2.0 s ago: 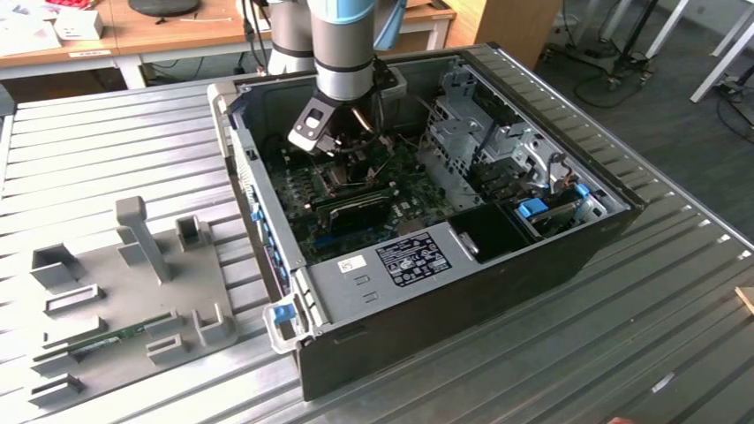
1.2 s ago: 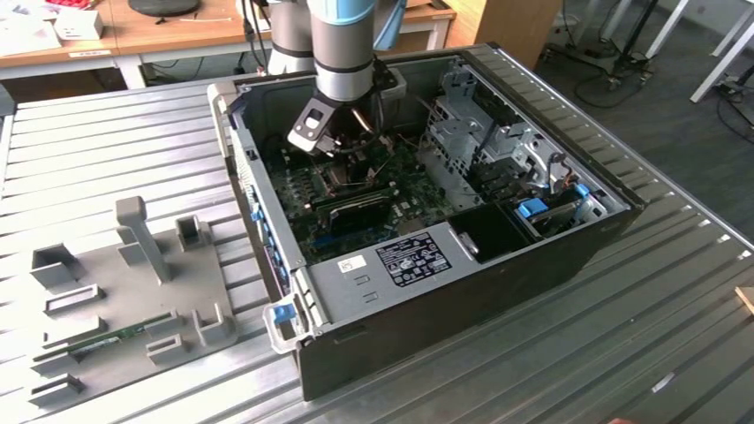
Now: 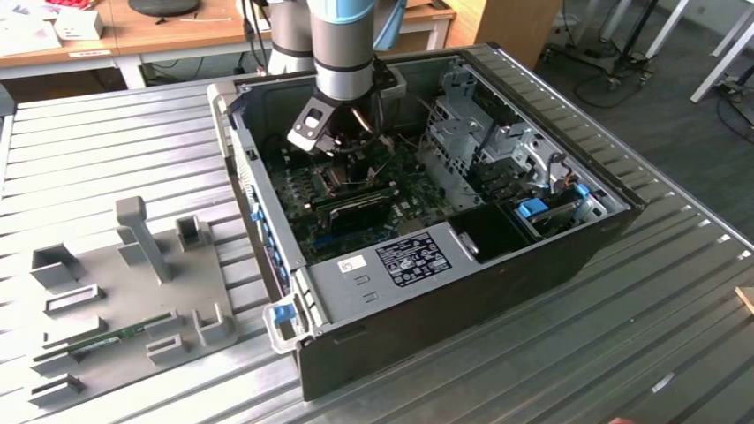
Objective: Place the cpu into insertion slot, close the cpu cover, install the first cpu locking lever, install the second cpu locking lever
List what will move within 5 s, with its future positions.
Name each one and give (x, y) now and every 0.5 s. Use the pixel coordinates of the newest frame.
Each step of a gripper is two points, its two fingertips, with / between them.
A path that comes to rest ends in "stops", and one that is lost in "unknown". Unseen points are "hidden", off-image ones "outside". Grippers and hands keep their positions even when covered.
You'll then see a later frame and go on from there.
gripper: (355, 185)/(343, 163) (355, 182)/(343, 160) (355, 179)/(343, 157) (356, 177)/(343, 155) (356, 177)/(343, 155) (356, 177)/(343, 155) (353, 174)/(345, 159) (351, 171)/(347, 164) stops

